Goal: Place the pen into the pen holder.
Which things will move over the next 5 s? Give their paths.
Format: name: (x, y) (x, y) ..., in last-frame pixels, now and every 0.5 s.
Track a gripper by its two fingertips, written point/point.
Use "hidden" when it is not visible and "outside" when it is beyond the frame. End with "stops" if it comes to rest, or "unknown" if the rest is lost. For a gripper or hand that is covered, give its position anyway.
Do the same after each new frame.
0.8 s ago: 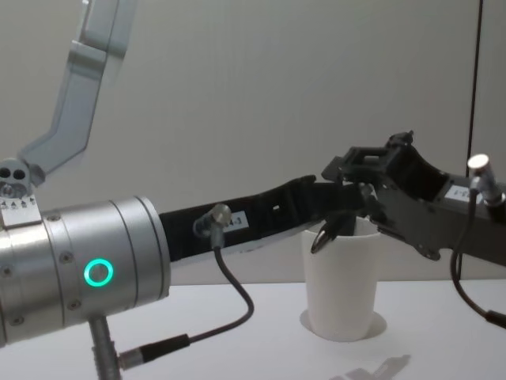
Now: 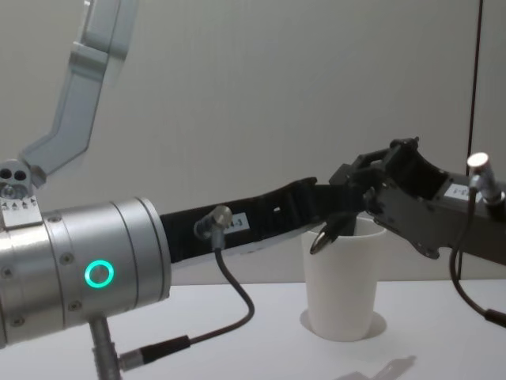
black ballpoint pen: (363, 196) (350, 194) (345, 182) (355, 164) (381, 147) (393, 137) (394, 131) (392, 128) (380, 136) (372, 145) (367, 160)
left gripper: (362, 199)/(368, 198) (371, 190)/(378, 191) (376, 184)/(390, 183) (377, 181)/(395, 181) stops
right gripper: (335, 179)/(350, 173) (343, 157)/(358, 153) (345, 137)/(360, 135) (354, 121)/(369, 119) (379, 105)/(393, 103) (390, 95)/(404, 93) (389, 91)/(402, 89) (386, 89)/(398, 88) (373, 97)/(384, 96) (365, 99)/(374, 98) (355, 109)/(363, 108)

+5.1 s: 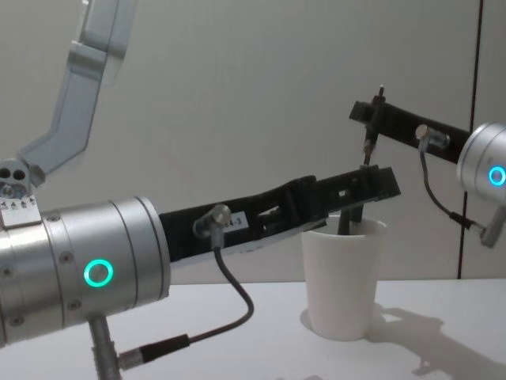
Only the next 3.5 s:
black ballpoint pen: (366, 164) (353, 256) stops
left gripper: (377, 181)/(396, 181) (377, 181)/(396, 181) (377, 181)/(396, 181) (377, 181)/(396, 181) (365, 190)/(363, 189) (333, 210)/(281, 210) (299, 213)/(225, 203) (262, 204)/(187, 180)
right gripper: (353, 111)/(361, 110) (338, 122)/(347, 123) (339, 118)/(348, 119) (340, 113)/(348, 115) (357, 121)/(379, 122) (380, 148)/(435, 149) (405, 176)/(474, 173) (430, 205)/(501, 195)

